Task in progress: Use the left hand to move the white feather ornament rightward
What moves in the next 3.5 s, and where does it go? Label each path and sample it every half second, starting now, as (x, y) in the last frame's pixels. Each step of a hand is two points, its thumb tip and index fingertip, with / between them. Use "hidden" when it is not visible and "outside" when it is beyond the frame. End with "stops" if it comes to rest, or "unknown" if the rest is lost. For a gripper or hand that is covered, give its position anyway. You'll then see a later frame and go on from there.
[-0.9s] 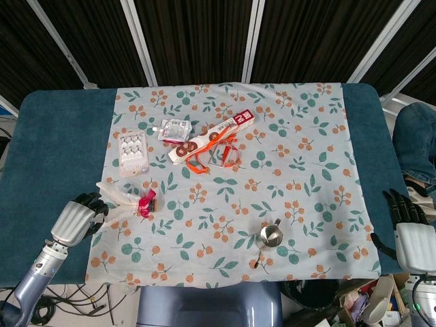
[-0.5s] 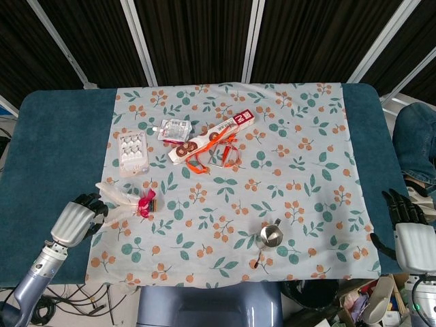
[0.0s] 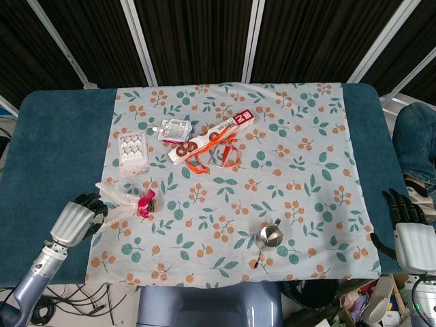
white feather ornament: (129, 203) (131, 201) (136, 195) (146, 192) (155, 195) (159, 198) stops
left robot hand: (102, 222)/(106, 213) (104, 219)/(109, 210) (114, 208)/(120, 200) (137, 207)/(147, 199) (155, 208)/(166, 200) (156, 210)/(173, 195) (136, 205)/(154, 180) (82, 200)/(89, 162)

